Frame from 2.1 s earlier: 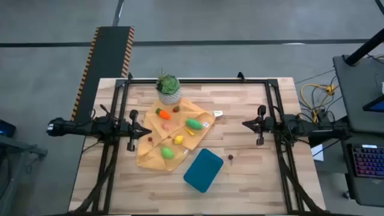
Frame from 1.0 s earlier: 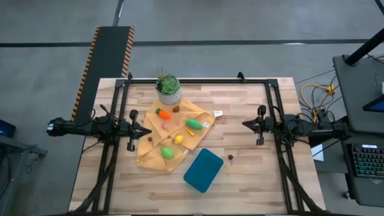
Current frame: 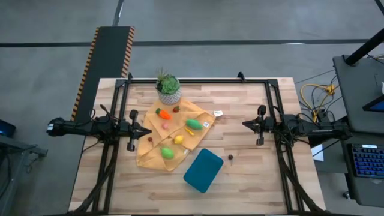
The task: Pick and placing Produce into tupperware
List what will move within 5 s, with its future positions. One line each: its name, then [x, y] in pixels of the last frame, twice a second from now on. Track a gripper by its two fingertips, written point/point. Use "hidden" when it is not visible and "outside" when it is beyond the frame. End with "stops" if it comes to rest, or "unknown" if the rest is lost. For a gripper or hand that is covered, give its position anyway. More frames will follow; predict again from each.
robot's left gripper: [151, 131]/[151, 131] [151, 131]/[151, 131] [151, 131]/[151, 131] [149, 128]/[149, 128] [152, 124]/[152, 126] [152, 119]/[153, 127] stops
robot's right gripper: [242, 123]/[242, 123] [242, 123]/[242, 123] [242, 123]/[242, 123] [242, 123]/[242, 123] [246, 125]/[246, 122] [255, 126]/[252, 115] [245, 130]/[249, 122] [235, 139]/[242, 134] [232, 144]/[240, 139] [234, 149]/[242, 145] [230, 153]/[238, 150]

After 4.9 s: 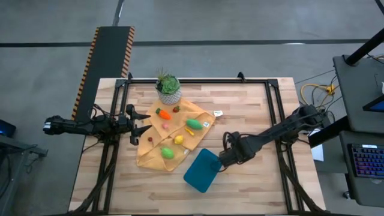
robot's right gripper: [232, 152]/[240, 149] [228, 156]/[235, 154] [227, 159]/[234, 156] [227, 159]/[234, 156] [229, 158]/[232, 157] [229, 158]/[232, 157] [224, 156]/[227, 154] [215, 156]/[217, 154] [212, 163]/[214, 160] stops

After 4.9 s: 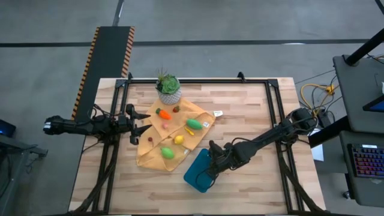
robot's right gripper: [212, 164]/[215, 160] [211, 164]/[215, 159] [202, 141]/[205, 136] [205, 132]/[206, 121] [208, 127]/[209, 111] [208, 117]/[210, 102] [207, 105]/[210, 91] [195, 111]/[196, 98] [193, 117]/[194, 106] [195, 125]/[195, 115] [195, 131]/[195, 121]

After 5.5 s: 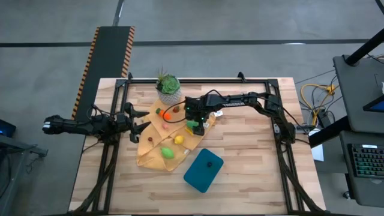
green toy cucumber: [194, 124] [194, 124] [194, 125] [194, 125] [195, 125] [195, 124] [195, 127] [197, 137] [202, 150] hidden hidden
robot's right gripper: [195, 131]/[196, 121] [196, 132]/[197, 121] [196, 132]/[197, 121] [196, 131]/[197, 122] [197, 129]/[197, 124] [196, 128]/[197, 122] [196, 131]/[196, 125] [199, 143]/[199, 136] [203, 156]/[204, 149] [205, 160]/[207, 153] [211, 162]/[214, 155]

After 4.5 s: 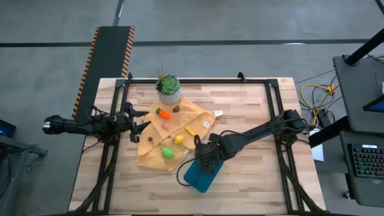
robot's right gripper: [205, 160]/[207, 153] [211, 162]/[214, 155] [211, 162]/[213, 155] [209, 164]/[213, 155] [209, 164]/[212, 154] [203, 156]/[206, 146] [196, 139]/[198, 129] [192, 125]/[194, 117] [187, 128]/[191, 121] [187, 131]/[190, 124] [188, 135]/[191, 128]

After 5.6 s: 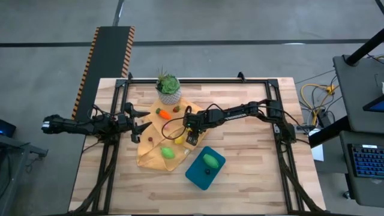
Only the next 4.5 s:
small yellow toy banana: [189, 131] [189, 131] [190, 130] hidden hidden [211, 152] [210, 153] [209, 154] [209, 154] hidden
robot's right gripper: [190, 134]/[192, 129] [191, 132]/[191, 132] [191, 132]/[191, 132] [195, 139]/[195, 139] [205, 147]/[205, 147] [212, 152]/[212, 152] [212, 156]/[212, 156] [213, 156]/[213, 156] [212, 157]/[213, 155] [211, 156]/[213, 152]

